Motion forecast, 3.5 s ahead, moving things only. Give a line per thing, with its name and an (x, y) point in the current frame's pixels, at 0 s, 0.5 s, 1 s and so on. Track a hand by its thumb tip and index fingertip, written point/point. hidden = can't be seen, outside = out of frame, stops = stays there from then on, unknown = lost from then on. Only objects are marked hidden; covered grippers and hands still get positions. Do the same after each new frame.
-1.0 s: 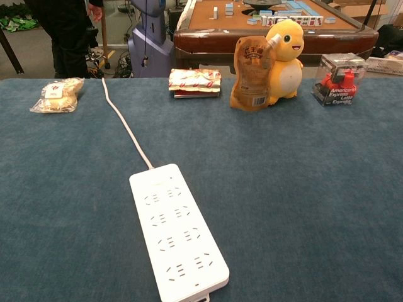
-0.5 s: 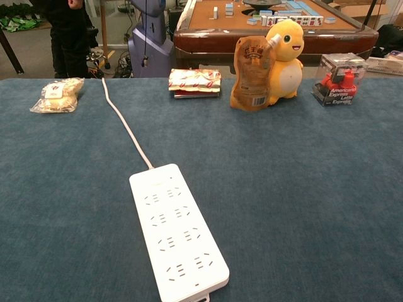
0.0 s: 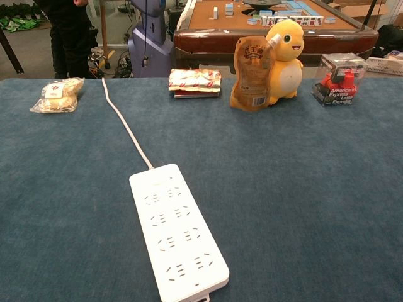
left robot hand: outside (73, 152)/(97, 148) (111, 162)/(135, 163) (120, 172)/(144, 173) (130, 180)/(153, 181) (135, 181)/(157, 183) (108, 167)/(134, 165) (41, 128)/(73, 118)

